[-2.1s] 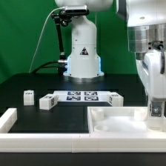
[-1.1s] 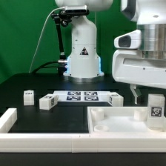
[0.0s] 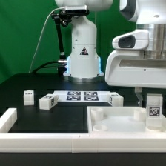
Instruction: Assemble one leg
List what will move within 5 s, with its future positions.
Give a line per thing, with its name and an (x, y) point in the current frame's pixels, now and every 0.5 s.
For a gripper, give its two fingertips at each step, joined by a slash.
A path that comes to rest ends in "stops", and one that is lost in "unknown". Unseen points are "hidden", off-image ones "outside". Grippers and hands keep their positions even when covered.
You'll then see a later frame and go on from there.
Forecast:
gripper: (146, 108)/(161, 109) (146, 109)/(160, 111) (150, 108)/(158, 112) (155, 108)/(156, 112) (155, 106)/(156, 114) (147, 105)/(164, 114) (142, 104)/outside (137, 106)/outside (146, 107)/(160, 109) (148, 107)/(157, 111) (152, 107)/(152, 111)

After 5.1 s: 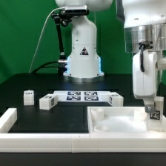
gripper: (152, 107)/(151, 111) (152, 106)/(151, 113) (147, 103)/(162, 112) (147, 104)/outside (138, 107)/outside (143, 108)/(163, 109) (146, 108)/(159, 110) (150, 108)/(157, 111) (155, 109)/(155, 112) (156, 107)/(154, 113) (150, 105)/(162, 113)

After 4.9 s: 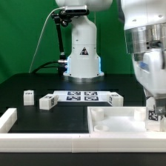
white table leg with tags: (155, 114) (155, 114) (155, 114) (152, 113) (153, 114) (154, 114) (155, 115) stops
gripper: (151, 105)/(159, 113) (147, 105)/outside (136, 107)/outside (144, 109)/(158, 110) (145, 108)/(157, 111) (146, 108)/(152, 111) (154, 108)/(150, 111) (155, 108)/(150, 111) (148, 106)/(149, 113) (144, 105)/(161, 111) (137, 107)/outside

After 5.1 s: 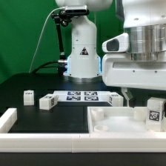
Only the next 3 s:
white table leg with tags: (156, 115) (155, 114) (148, 114) (148, 114) (150, 115) (147, 114) (145, 114)
white square tabletop: (127, 123) (127, 123) (124, 122) (124, 122) (124, 122) (122, 120) (121, 121)
gripper: (135, 107)/(165, 111) (139, 108)/(160, 110) (139, 109)/(152, 111) (141, 107)/(146, 111) (149, 107)/(146, 111) (146, 107)/(142, 110) (147, 105)/(139, 113)

